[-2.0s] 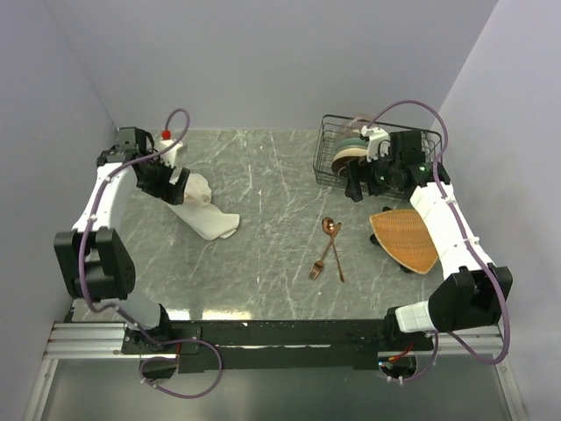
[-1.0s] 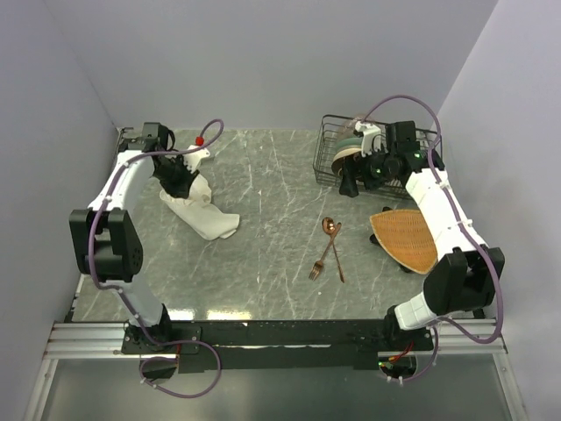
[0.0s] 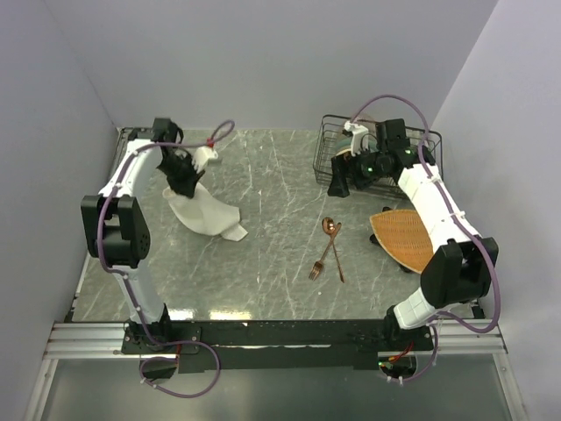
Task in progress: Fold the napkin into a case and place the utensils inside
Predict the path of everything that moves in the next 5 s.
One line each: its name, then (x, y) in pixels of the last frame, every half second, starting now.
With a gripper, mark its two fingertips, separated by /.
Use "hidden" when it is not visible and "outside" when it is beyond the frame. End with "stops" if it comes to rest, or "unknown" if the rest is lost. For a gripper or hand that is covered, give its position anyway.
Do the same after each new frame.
white cloth napkin: (203, 212) (226, 210) (233, 214) (224, 188) (207, 144) (227, 212) (230, 221) (230, 221) (202, 230) stops
robot's left gripper: (193, 197)/(193, 197) (207, 177)/(207, 177) (210, 173)/(210, 173) (204, 170)/(204, 171) (180, 83)/(180, 83) (173, 219)/(191, 241) (185, 218)/(201, 230) (204, 247)/(207, 250) (160, 253)/(160, 253) (145, 223)/(164, 227) (174, 233)/(190, 237)
robot's right gripper: (328, 193)/(348, 183) (272, 191)/(285, 174) (237, 206)/(246, 190) (223, 185)/(223, 185) (214, 88)/(214, 88) (259, 238)/(262, 210) (265, 215)/(275, 200) (281, 240)/(286, 235) (294, 257)/(294, 257) (244, 221)/(255, 215) (215, 247)/(229, 247)

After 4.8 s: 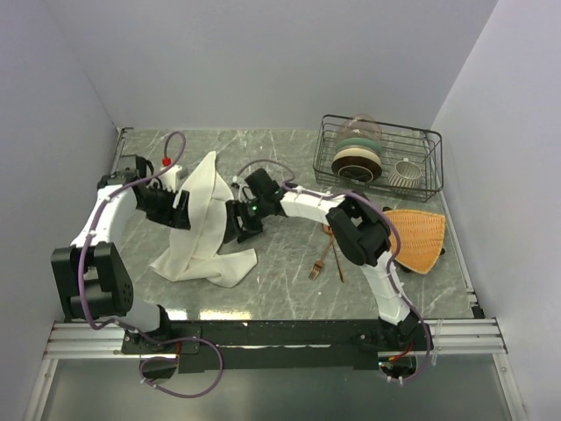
white cloth napkin: (202, 231) (201, 232) (200, 234) (206, 243) (201, 248) (201, 245) (202, 235) (211, 167) (191, 145) (182, 182) (193, 204)
robot's left gripper: (172, 222)/(190, 227) (175, 238)/(189, 240) (155, 245)/(155, 245) (129, 225)/(149, 228) (210, 188)/(224, 192) (218, 186)/(225, 188) (188, 167)/(188, 167) (119, 114)/(119, 114) (80, 110)/(80, 110) (42, 105)/(42, 105) (97, 117)/(97, 117)
robot's right gripper: (224, 241)/(237, 241) (206, 248)/(218, 253) (243, 232)/(243, 232) (283, 237)/(283, 237) (284, 236)/(284, 236) (281, 236)/(281, 236) (289, 221)/(289, 221) (284, 130)/(284, 130) (298, 96)/(298, 96) (294, 109)/(294, 109) (263, 117)/(265, 113)

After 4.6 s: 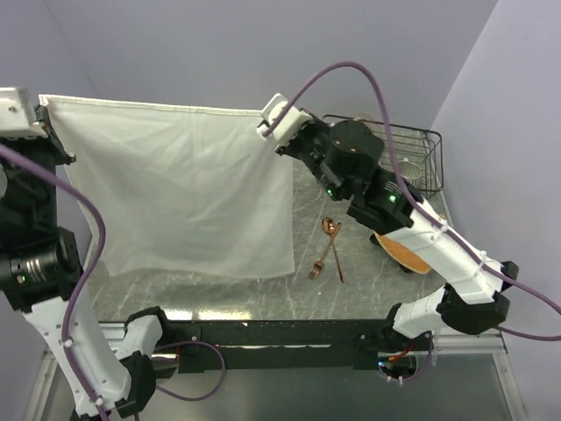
white cloth napkin: (181, 187) (194, 206) (200, 218) (206, 231) (207, 233) (207, 233) (205, 236) (203, 240) (199, 241) (195, 236) (198, 232)
robot's left gripper: (43, 104)/(43, 104) (104, 122)/(105, 122) (117, 148)/(138, 147) (147, 232)/(164, 232) (145, 252)/(162, 252) (140, 252)/(155, 252) (138, 212)/(153, 213) (138, 210)/(156, 211) (145, 252)/(150, 252) (147, 199)/(148, 199) (151, 183)/(165, 185)
robot's right gripper: (291, 109)/(291, 109) (256, 127)/(266, 112) (273, 160)/(287, 137) (268, 199)/(274, 188) (268, 221)/(274, 213) (271, 225)/(273, 221) (262, 251)/(264, 248) (274, 206)/(279, 201) (279, 206)/(280, 204) (276, 246)/(276, 246) (257, 216)/(257, 216)

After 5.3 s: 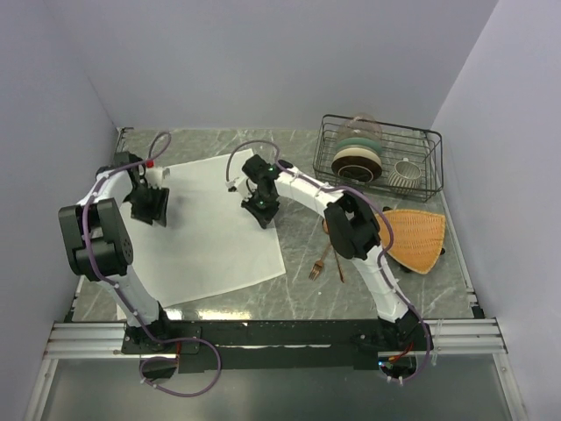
white cloth napkin: (198, 232) (213, 245) stops
robot's left gripper: (153, 223)/(165, 224) (169, 251)/(180, 254) (123, 160)/(150, 162) (131, 168)/(146, 165) (137, 181)/(146, 178) (138, 184)/(147, 182) (139, 186)/(148, 183) (144, 180)/(149, 179) (154, 181)/(154, 181) (154, 177)/(154, 177) (152, 168)/(152, 168)
robot's right gripper: (264, 228)/(264, 228) (284, 254)/(284, 254) (269, 153)/(287, 145) (269, 161)/(285, 156) (274, 175)/(285, 172) (274, 165)/(283, 163) (275, 169)/(285, 168) (276, 169)/(285, 169) (276, 170)/(284, 170) (281, 171)/(281, 171) (278, 164)/(278, 164)

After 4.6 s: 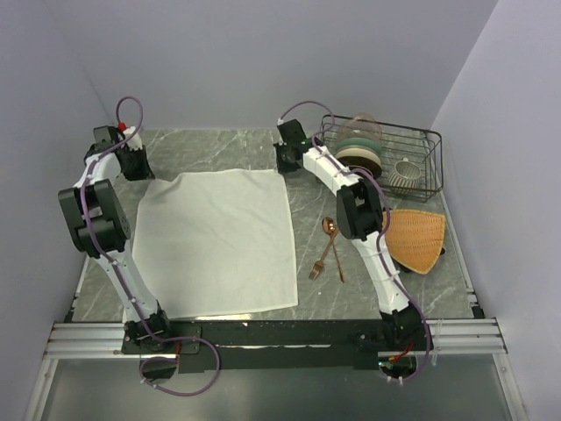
white cloth napkin: (213, 245) (213, 248) (213, 255) (213, 250) (212, 244) (209, 246) (206, 250) (204, 251) (203, 254) stops
robot's left gripper: (155, 177)/(155, 177) (149, 169)/(149, 169) (148, 229)/(148, 229) (159, 224)/(159, 224) (167, 203)/(167, 203) (136, 191)/(136, 191) (135, 234)/(135, 234) (121, 225)/(121, 225) (127, 245)/(127, 245) (120, 241)/(120, 241) (119, 251)/(119, 251)
robot's right gripper: (280, 172)/(280, 172) (278, 159)/(278, 159) (280, 221)/(280, 221) (286, 197)/(286, 197) (293, 167)/(293, 167) (280, 197)/(280, 197) (269, 253)/(269, 253) (274, 246)/(274, 246) (276, 272)/(276, 272) (274, 274)/(274, 274) (273, 286)/(273, 286)

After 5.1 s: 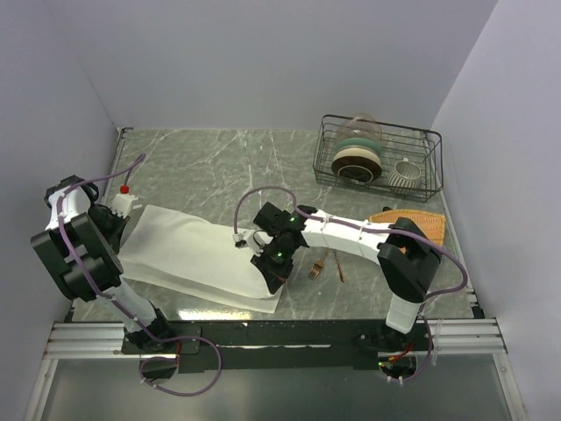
white cloth napkin: (202, 259) (204, 259) (205, 259) (207, 258) (208, 258) (209, 256) (211, 248) (212, 240) stops
robot's left gripper: (118, 252)/(118, 252) (118, 256)/(125, 259) (116, 199)/(129, 205) (146, 193)/(156, 199) (152, 201)/(157, 205) (149, 209)/(149, 209) (140, 205)/(147, 206) (143, 217)/(152, 221) (149, 258)/(157, 263) stops
robot's right gripper: (271, 292)/(271, 292) (272, 300)/(276, 293) (282, 227)/(295, 215) (278, 233)/(290, 222) (282, 247)/(289, 238) (289, 235)/(289, 235) (281, 199)/(290, 186) (298, 247)/(305, 236) (284, 265)/(289, 254) (288, 263)/(292, 254) (291, 259)/(291, 259)

